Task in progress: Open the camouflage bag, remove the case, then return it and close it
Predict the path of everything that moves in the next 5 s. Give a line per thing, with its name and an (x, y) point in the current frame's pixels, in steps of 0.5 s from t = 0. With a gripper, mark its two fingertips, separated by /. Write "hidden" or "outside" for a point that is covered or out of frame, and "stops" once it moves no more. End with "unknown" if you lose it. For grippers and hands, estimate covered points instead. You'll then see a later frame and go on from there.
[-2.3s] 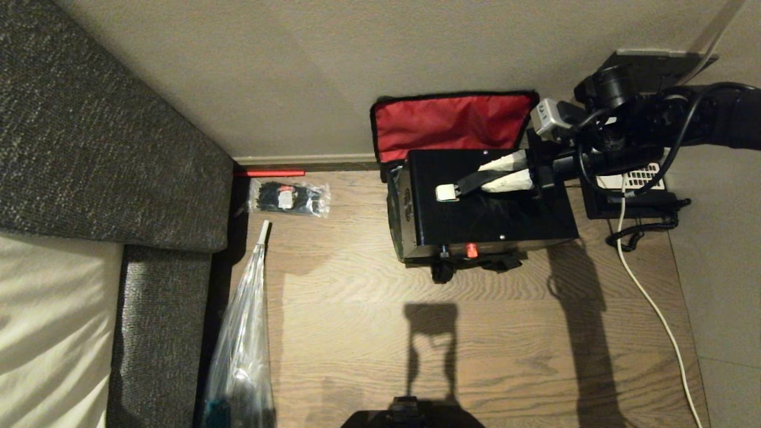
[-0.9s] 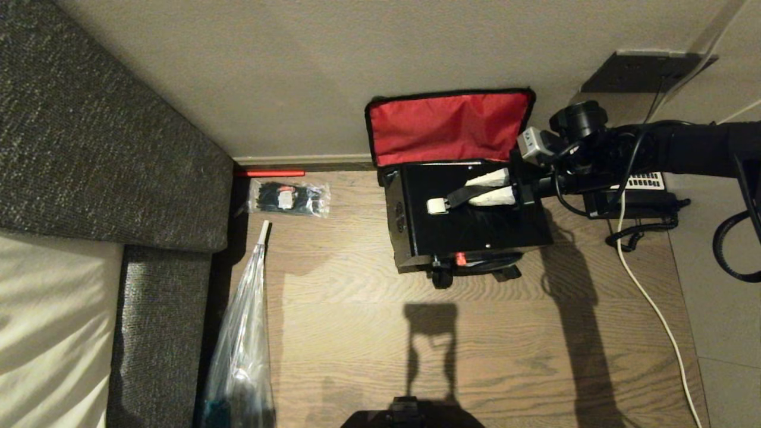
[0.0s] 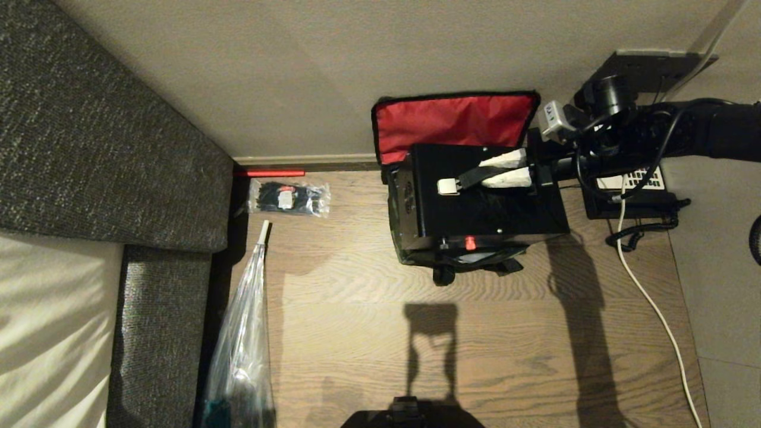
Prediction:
black case with handle: (480, 199) (492, 190) (495, 190) (491, 194) (487, 203) (485, 213) (491, 216) (482, 219) (489, 209) (506, 200) (517, 202)
camouflage bag with red-lined lid: (458, 185) (464, 185) (468, 185) (473, 185) (477, 185) (479, 188) (481, 190) (476, 200) (472, 206) (475, 207) (478, 207)
robot's right gripper: (481, 165)/(480, 154) (489, 151)/(489, 141) (492, 153)/(493, 142) (496, 159)/(497, 149) (489, 175)/(489, 166) (483, 190)/(483, 182) (486, 190)/(486, 181) (483, 193)/(482, 183) (488, 170)/(488, 159) (501, 163)/(502, 152) (511, 167)/(512, 157)

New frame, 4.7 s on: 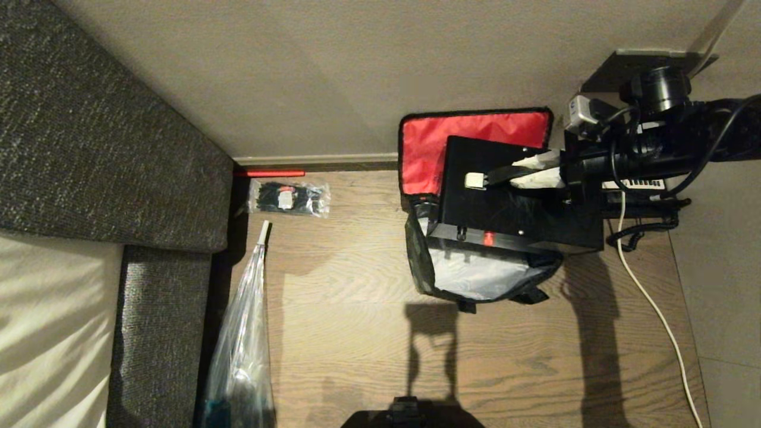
black case with handle: (517, 200) (517, 204) (518, 210) (520, 226) (526, 240) (532, 253) (534, 256) (536, 255) (542, 253) (542, 249) (528, 253)
camouflage bag with red-lined lid: (478, 207) (479, 207) (479, 208) (479, 217) (479, 234) (480, 245) stops
robot's right gripper: (511, 163)/(511, 153) (511, 175)/(511, 164) (514, 184)/(514, 174) (513, 201)/(513, 190) (523, 215)/(520, 204) (534, 231)/(530, 219) (539, 240)/(534, 228) (536, 237)/(532, 226) (545, 235)/(541, 223) (542, 231)/(539, 220) (535, 240)/(532, 229)

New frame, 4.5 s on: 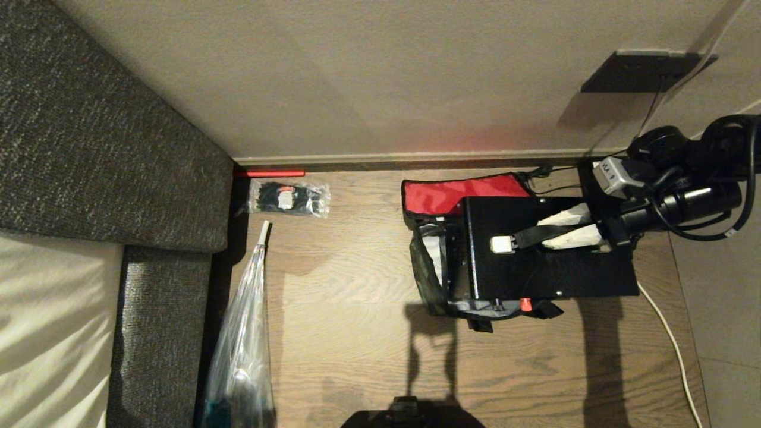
black case with handle: (542, 248) (527, 254) (512, 259) (501, 261) (501, 255) (503, 246) (502, 232) (493, 226) (496, 231) (506, 234) (516, 235)
robot's right gripper: (542, 231)/(538, 220) (534, 241)/(531, 230) (510, 250)/(506, 240) (495, 243)/(491, 233) (496, 235)/(492, 225) (501, 226)/(497, 214) (506, 208)/(503, 197) (490, 205)/(488, 194) (492, 215)/(490, 206) (503, 214)/(501, 204) (513, 218)/(511, 208)

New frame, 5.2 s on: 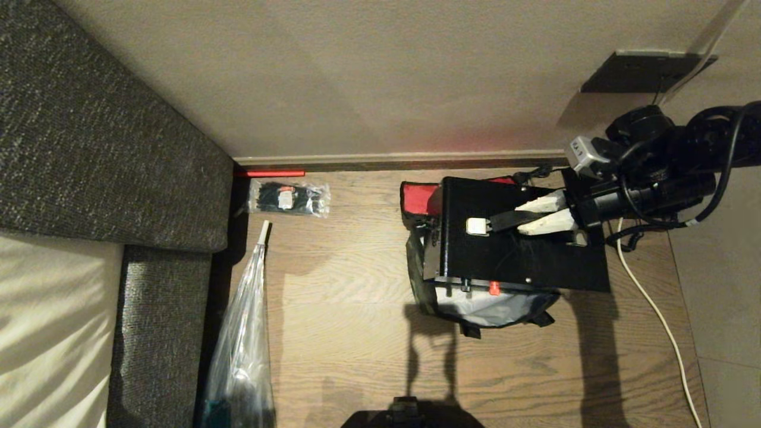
black case with handle: (520, 235) (529, 243) (527, 247) (520, 256) (496, 258) (474, 231) (473, 245) (470, 263) (468, 265) (464, 270) (463, 272)
camouflage bag with red-lined lid: (478, 250) (481, 251) (482, 252) (482, 253) (468, 256) (461, 241) (463, 245) (464, 250) stops
robot's right gripper: (517, 216)/(515, 206) (527, 227)/(525, 216) (529, 233)/(526, 221) (516, 243)/(513, 232) (488, 245)/(485, 235) (465, 207)/(464, 198) (466, 228)/(465, 219) (464, 247)/(464, 239) (462, 252)/(462, 243) (459, 261)/(459, 253) (462, 274)/(463, 250)

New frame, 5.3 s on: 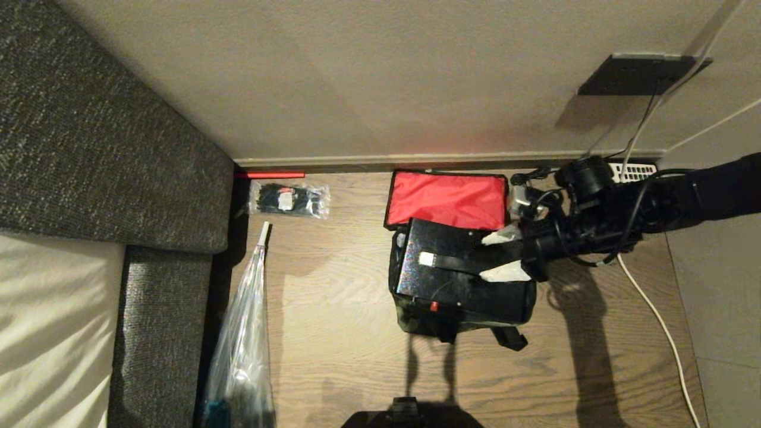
black case with handle: (463, 272) (463, 272) (463, 272) (463, 272) (463, 272) (464, 293) (467, 309) (473, 302) (480, 294) (487, 287) (490, 287)
camouflage bag with red-lined lid: (460, 252) (460, 252) (460, 252) (460, 252) (460, 252) (461, 270) (463, 284) (469, 270) (475, 257) (480, 244) (483, 240)
robot's right gripper: (479, 269)/(480, 235) (586, 266)/(594, 241) (737, 372)/(739, 370) outside outside outside outside outside outside outside outside

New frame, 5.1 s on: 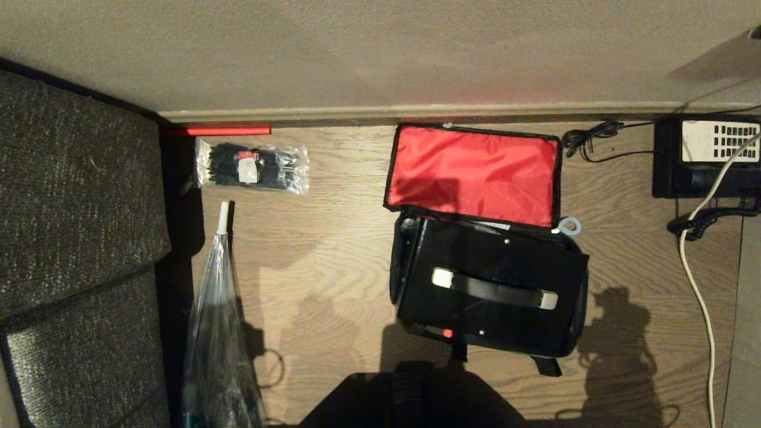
black case with handle: (490, 287) (490, 287) (490, 287) (490, 287) (490, 287) (490, 287) (490, 287) (491, 285) (510, 277) (527, 289) (528, 316)
camouflage bag with red-lined lid: (483, 240) (483, 240) (483, 240) (483, 240) (483, 240) (483, 240) (483, 240) (486, 238) (519, 232) (532, 257) (520, 294)
robot's right gripper: outside (528, 225)/(529, 225) (624, 249)/(625, 249) (565, 192)/(580, 214) (570, 157)/(578, 194) (545, 147)/(553, 180) (539, 150)/(540, 172) (551, 143)/(551, 144) (601, 175)/(600, 176) (604, 266)/(603, 264) (596, 333)/(597, 323)

